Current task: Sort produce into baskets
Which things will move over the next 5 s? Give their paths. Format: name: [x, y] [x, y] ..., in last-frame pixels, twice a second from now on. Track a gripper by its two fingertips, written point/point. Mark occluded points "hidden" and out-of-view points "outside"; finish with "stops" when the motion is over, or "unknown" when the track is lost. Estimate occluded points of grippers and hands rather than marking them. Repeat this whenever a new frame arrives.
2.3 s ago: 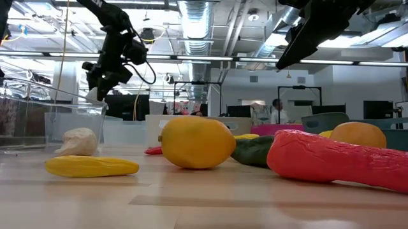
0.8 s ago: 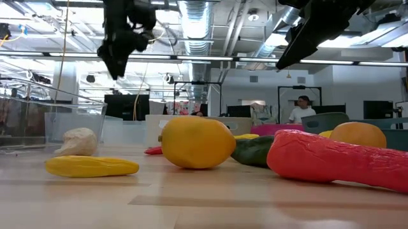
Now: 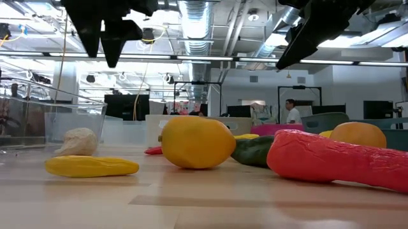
white garlic bulb: [78, 142] [78, 142] [78, 142] [92, 140] [99, 142] [106, 144] [113, 144] [118, 134] [123, 125] [133, 102] [124, 75]
robot's left gripper: [112, 68]/[94, 60] [107, 106]/[80, 105] [109, 123]/[82, 124] [98, 144]/[69, 148] [97, 146]/[81, 149] [96, 147]/[74, 150] [105, 148]/[80, 153] [128, 151]/[107, 157] [118, 152]/[107, 154] [136, 106]/[129, 107] [124, 78]/[123, 79]

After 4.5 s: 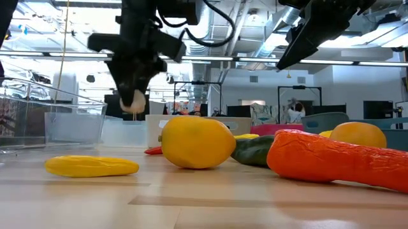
white garlic bulb: [133, 102] [124, 75] [96, 95] [94, 96] hidden hidden hidden hidden hidden hidden hidden
robot's left gripper: [136, 106]/[129, 107] [124, 78]/[123, 79] [95, 97]/[97, 99] [92, 96]/[94, 99] [91, 95]/[95, 100] [92, 93]/[96, 99] [124, 69]/[132, 68] [146, 43]/[152, 34] [171, 11]/outside [178, 23]/[180, 3] [181, 39]/[184, 23]
robot's right gripper: [287, 59]/[278, 69] [287, 58]/[278, 68] [287, 58]/[278, 69] [287, 58]/[278, 68] [271, 57]/[267, 66] [252, 57]/[251, 63] [252, 60]/[249, 65] [254, 61]/[250, 67] [252, 63]/[249, 68] [250, 99]/[247, 100] [247, 138]/[247, 132]

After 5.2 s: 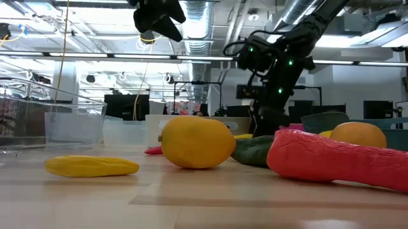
yellow corn cob: [244, 140] [244, 140] [228, 128] [206, 96] [183, 64] [173, 49] [172, 48] [167, 55] [149, 72] [132, 93] [123, 117]
robot's left gripper: [181, 39]/[184, 23] [181, 39]/[183, 23] [180, 39]/[182, 24] [171, 49]/[171, 43] [171, 47]/[170, 47] [170, 48]/[168, 49] [169, 48]/[168, 49] [167, 52]/[166, 53] [143, 74]/[143, 78] [128, 85]/[130, 88] [129, 87]/[134, 91]
robot's right gripper: [250, 149]/[248, 141] [250, 154]/[248, 147] [235, 135]/[234, 131] [216, 104]/[216, 103] [195, 71]/[195, 72] [187, 56]/[187, 58] [186, 56]/[187, 58] [186, 58]/[188, 61] [198, 74]/[203, 77] [206, 80]/[210, 83] [205, 79]/[209, 82]

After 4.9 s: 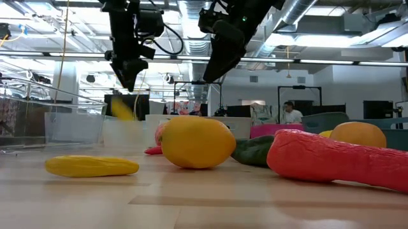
yellow corn cob: [122, 111] [123, 138] stops
slender yellow squash: [91, 166] [91, 166] [91, 166] [91, 166] [91, 166] [91, 166] [92, 166] [97, 166] [101, 134] [136, 76] [138, 87]
robot's left gripper: [126, 88]/[131, 91] [146, 85]/[151, 84] [150, 68]/[149, 60] [141, 48]/[129, 23] [131, 55]/[113, 29] [127, 128]/[102, 125] [112, 175]/[82, 188] [103, 180]/[91, 185] [103, 162]/[96, 163] [148, 75]/[146, 72] [142, 74]/[142, 75]
robot's right gripper: [205, 79]/[209, 82] [211, 83]/[214, 85] [238, 92]/[237, 94] [260, 99]/[256, 98] [256, 96]/[253, 96] [254, 96]/[251, 95] [250, 94]/[247, 94] [250, 94]/[247, 95] [249, 92]/[246, 93] [249, 91]/[246, 92] [236, 85]/[235, 88]

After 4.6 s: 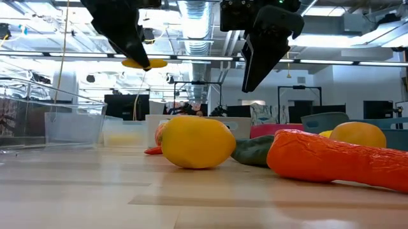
slender yellow squash: [144, 63] [137, 93] [129, 124] [126, 136] stops
robot's left gripper: [150, 70]/[149, 68] [141, 78]/[142, 78] [133, 94]/[135, 96] [132, 104]/[135, 108] [134, 104]/[136, 108] [135, 103]/[136, 106] [158, 72]/[160, 74] [173, 48]/[176, 48] [174, 44]/[176, 44] stops
robot's right gripper: [249, 91]/[245, 92] [235, 84]/[234, 88] [233, 84]/[233, 87] [235, 82]/[233, 88] [229, 75]/[227, 85] [221, 67]/[221, 82] [219, 49]/[216, 71] [204, 55]/[201, 79] [190, 113]/[191, 119] [197, 147]/[197, 141] [195, 151]/[196, 146]

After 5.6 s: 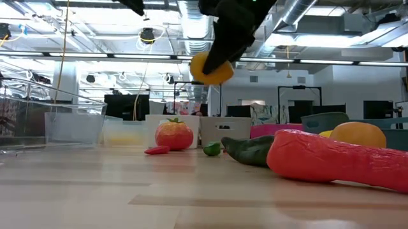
yellow lemon: [211, 68] [224, 85] [227, 92] [230, 102] hidden hidden hidden hidden hidden hidden hidden
robot's left gripper: [144, 16]/[144, 11] outside outside outside outside outside [135, 1]/outside [153, 34]/[148, 27] [163, 80]/[178, 85] [167, 105]/[191, 112] [167, 108]/[194, 116]
robot's right gripper: [205, 73]/[210, 75] [217, 88]/[226, 87] [222, 98]/[230, 97] [222, 102]/[231, 100] [221, 102]/[233, 100] [221, 102]/[233, 100] [229, 97]/[240, 95] [241, 57]/[249, 59] [268, 51]/[275, 55] [276, 56]/[282, 60] [276, 57]/[282, 60]

